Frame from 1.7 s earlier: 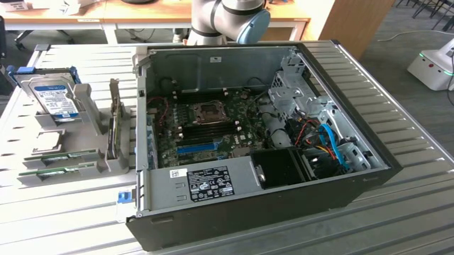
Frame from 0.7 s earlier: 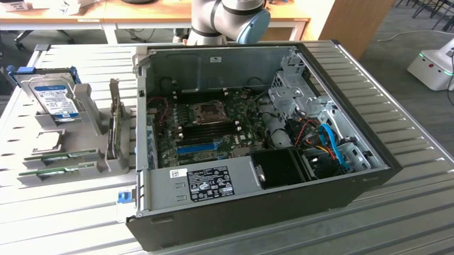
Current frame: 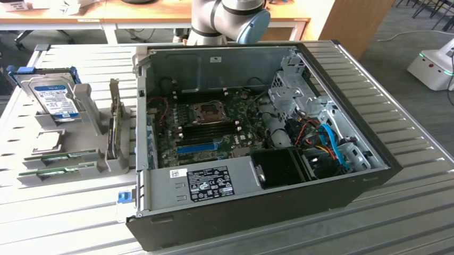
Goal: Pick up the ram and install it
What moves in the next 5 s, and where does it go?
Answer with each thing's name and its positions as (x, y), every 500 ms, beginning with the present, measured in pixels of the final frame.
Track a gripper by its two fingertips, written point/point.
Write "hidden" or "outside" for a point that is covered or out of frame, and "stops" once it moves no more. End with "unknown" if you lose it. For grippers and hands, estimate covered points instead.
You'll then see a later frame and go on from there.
black robot gripper: (2, 94)/(5, 79) (2, 93)/(5, 81) (2, 92)/(5, 82) (3, 91)/(4, 84) (3, 90)/(4, 85) (3, 90)/(4, 85) (3, 90)/(4, 86) (4, 95)/(5, 90) (6, 102)/(7, 97) (10, 108)/(11, 103) (13, 112)/(15, 107)

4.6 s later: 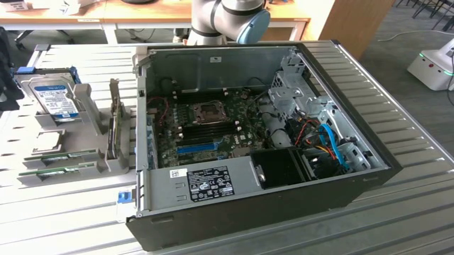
black robot gripper: (11, 109)/(12, 104) (14, 113)/(15, 108) (17, 117)/(18, 112) (19, 121)/(21, 116) (22, 125)/(24, 120) (26, 127)/(27, 123) (28, 131)/(29, 126) (30, 133)/(32, 128) (32, 135)/(33, 130) (34, 138)/(35, 133) (35, 140)/(37, 135)

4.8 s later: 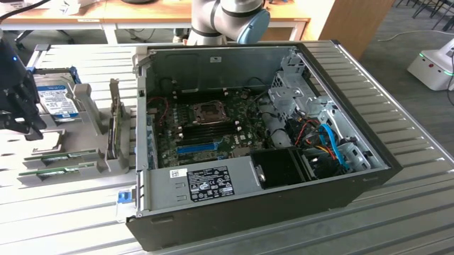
black robot gripper: (35, 139)/(36, 134) (36, 141)/(38, 136) (38, 143)/(39, 138) (39, 144)/(41, 139) (41, 146)/(42, 141) (42, 148)/(44, 143) (43, 149)/(45, 144) (45, 151)/(46, 146) (46, 153)/(48, 148) stops

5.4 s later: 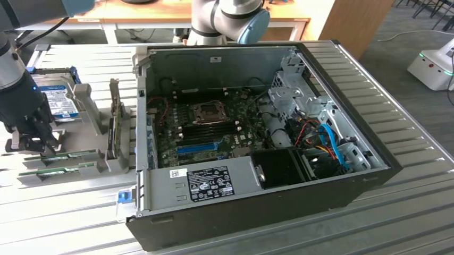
black robot gripper: (48, 155)/(50, 150) (48, 157)/(49, 152) (47, 159)/(49, 154) (47, 161)/(48, 156) (46, 161)/(48, 156) (46, 162)/(48, 157) (47, 162)/(48, 157) (48, 163)/(49, 158) (49, 165)/(51, 160) stops

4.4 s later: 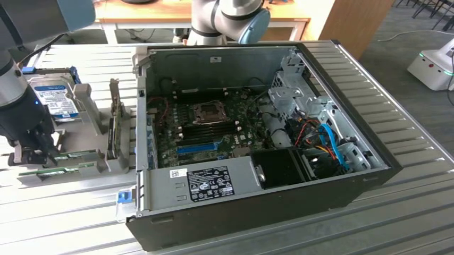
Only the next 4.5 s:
black robot gripper: (50, 166)/(52, 161) (51, 167)/(52, 162) (51, 167)/(53, 162) (52, 168)/(53, 163) (51, 169)/(52, 165) (51, 170)/(52, 165) (53, 170)/(54, 165) (56, 170)/(58, 165) (60, 170)/(61, 165) (63, 169)/(64, 164)

